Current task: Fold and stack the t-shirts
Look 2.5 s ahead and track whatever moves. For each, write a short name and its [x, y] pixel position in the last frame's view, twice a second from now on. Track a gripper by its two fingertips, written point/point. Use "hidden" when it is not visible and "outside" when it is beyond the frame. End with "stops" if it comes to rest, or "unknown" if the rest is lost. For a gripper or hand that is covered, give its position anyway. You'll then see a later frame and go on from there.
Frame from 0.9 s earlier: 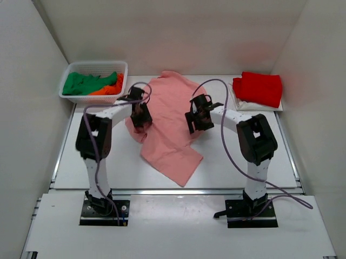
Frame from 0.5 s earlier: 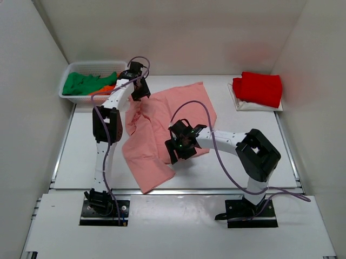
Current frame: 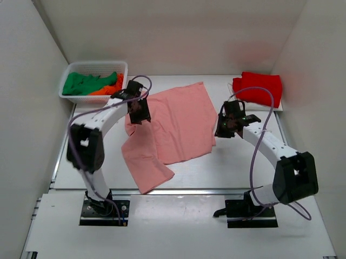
pink t-shirt: [167, 130] [167, 130] [167, 130] [167, 130] [174, 130] [181, 122]
robot's left gripper: [142, 123]/[149, 121] [131, 164]/[142, 161] [136, 176]/[147, 174] [146, 179]/[146, 179] [135, 165]/[135, 165] [120, 107]/[120, 107]
robot's right gripper: [214, 135]/[217, 136] [214, 147]/[222, 149] [212, 140]/[221, 143] [213, 140]/[214, 141] [234, 140]/[236, 140] [262, 100]/[263, 101]

